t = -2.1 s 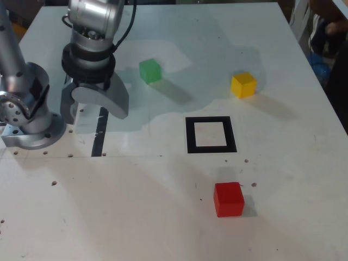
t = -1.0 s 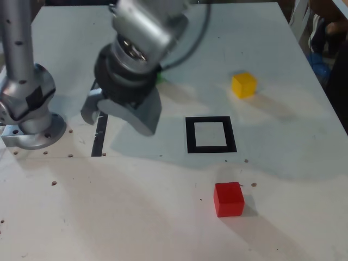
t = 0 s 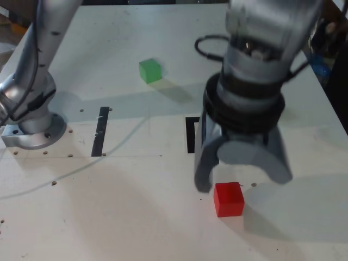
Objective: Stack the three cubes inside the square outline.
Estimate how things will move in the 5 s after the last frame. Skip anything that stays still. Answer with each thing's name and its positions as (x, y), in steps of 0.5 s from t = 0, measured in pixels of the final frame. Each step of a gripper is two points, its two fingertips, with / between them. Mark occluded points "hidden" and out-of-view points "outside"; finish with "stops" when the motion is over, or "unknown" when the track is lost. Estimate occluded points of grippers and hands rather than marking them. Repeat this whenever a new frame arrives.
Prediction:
red cube: (229, 200) (229, 200) (229, 200) (225, 199) (226, 198) (216, 161) (205, 119) (207, 125) (209, 129) stops
gripper: (275, 186)/(209, 177) (257, 196)/(200, 188) (244, 202)/(199, 195) (227, 200)/(206, 197) (227, 205)/(213, 203) (219, 156)/(208, 154) (204, 126)/(194, 124) (207, 130)/(197, 129) (222, 137)/(199, 134) (235, 115)/(187, 107) (261, 86)/(216, 74)

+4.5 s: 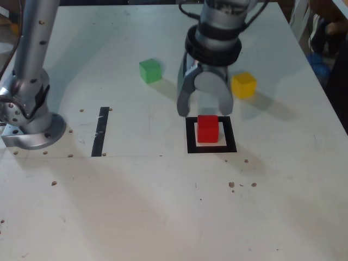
yellow cube: (244, 85) (244, 85) (244, 85) (244, 85) (243, 86) (233, 89) (224, 93) (215, 101) (209, 113) (210, 114) (206, 114)
gripper: (235, 115)/(187, 107) (261, 86)/(216, 74) (260, 70)/(222, 73) (255, 83)/(226, 88) (251, 86)/(233, 90) (249, 89)/(240, 92) (245, 79)/(239, 79) (200, 117)/(192, 116) (208, 118)/(201, 118) (219, 121)/(201, 120) (237, 117)/(189, 113)

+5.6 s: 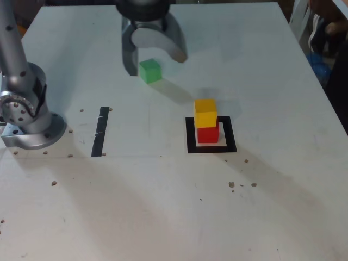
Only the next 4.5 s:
green cube: (151, 71) (151, 71) (151, 71) (154, 70) (158, 66) (172, 72) (189, 81) (202, 89) (203, 95) (204, 96)
gripper: (183, 66)/(136, 65) (160, 58)/(127, 64) (163, 68)/(137, 71) (152, 73)/(141, 74) (151, 71)/(145, 71) (176, 39)/(168, 38) (205, 82)/(195, 80) (204, 90)/(194, 88) (213, 96)/(196, 92) (224, 103)/(196, 95)

